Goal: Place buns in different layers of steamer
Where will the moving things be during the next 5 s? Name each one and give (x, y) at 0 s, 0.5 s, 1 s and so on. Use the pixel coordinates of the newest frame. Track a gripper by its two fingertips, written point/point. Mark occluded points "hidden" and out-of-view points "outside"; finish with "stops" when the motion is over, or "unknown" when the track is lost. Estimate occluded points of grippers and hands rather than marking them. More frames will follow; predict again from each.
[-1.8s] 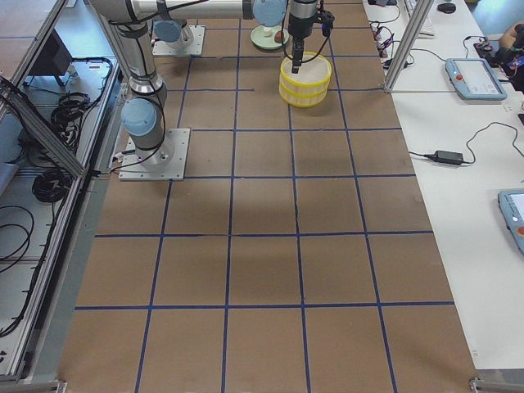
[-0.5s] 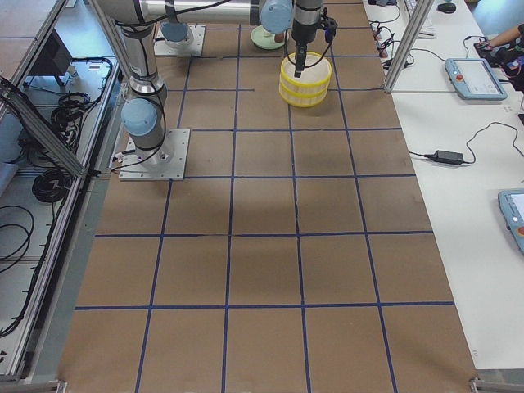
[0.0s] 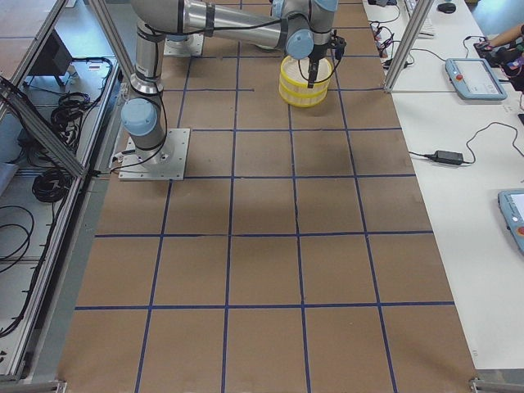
yellow steamer upper layer: (305, 75) (305, 75) (305, 74) (305, 73) (305, 72) (307, 83) (307, 96) (306, 101) stops
robot's left gripper: (273, 19)/(271, 28) (275, 18)/(269, 27) (273, 20)/(266, 29) (271, 22)/(266, 30) (267, 28)/(265, 31) (271, 28)/(271, 29) (281, 17)/(281, 18) (294, 32)/(294, 33) (304, 60)/(304, 60) (303, 59)/(307, 64) (303, 38)/(303, 46)
robot's right gripper: (311, 71)/(310, 86) (312, 80)/(311, 93) (308, 82)/(307, 92) (307, 87)/(307, 90) (303, 83)/(303, 84) (307, 97)/(307, 98) (311, 112)/(311, 114) stops

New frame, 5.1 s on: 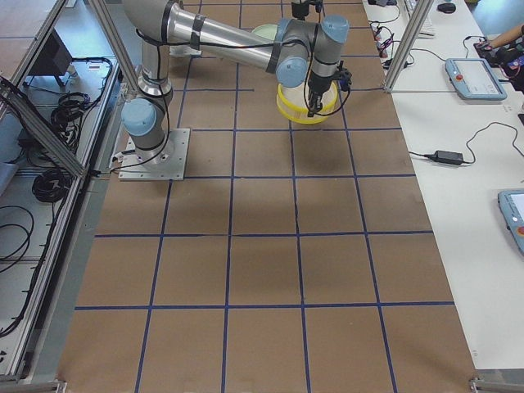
yellow steamer upper layer: (307, 101) (308, 82) (310, 74) stops
robot's left gripper: (301, 35)/(301, 44) (278, 27)/(274, 34) (277, 26)/(275, 33) (279, 30)/(278, 37) (281, 35)/(280, 38) (287, 28)/(287, 30) (294, 25)/(294, 26) (296, 28)/(297, 29) (303, 42)/(304, 42) (302, 43)/(306, 46) (303, 39)/(308, 43)
robot's right gripper: (310, 114)/(310, 116) (308, 96)/(308, 98) (304, 84)/(304, 85) (305, 84)/(304, 85) (306, 86)/(306, 87) (305, 85)/(305, 86) (303, 84)/(302, 86) (306, 75)/(303, 86) (309, 65)/(306, 82) (298, 63)/(297, 80) (296, 59)/(296, 77)

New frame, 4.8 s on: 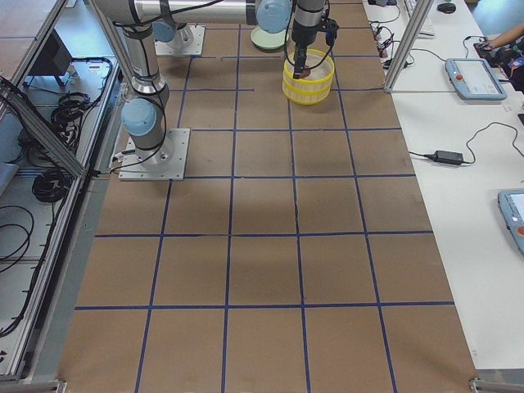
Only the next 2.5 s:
robot's left gripper: (302, 40)/(307, 44) (305, 33)/(307, 39) (301, 13)/(301, 20) outside outside outside
robot's right gripper: (296, 60)/(296, 78) (296, 56)/(295, 73) (298, 42)/(299, 59) (295, 43)/(296, 60) (296, 47)/(297, 65) (298, 55)/(297, 73)

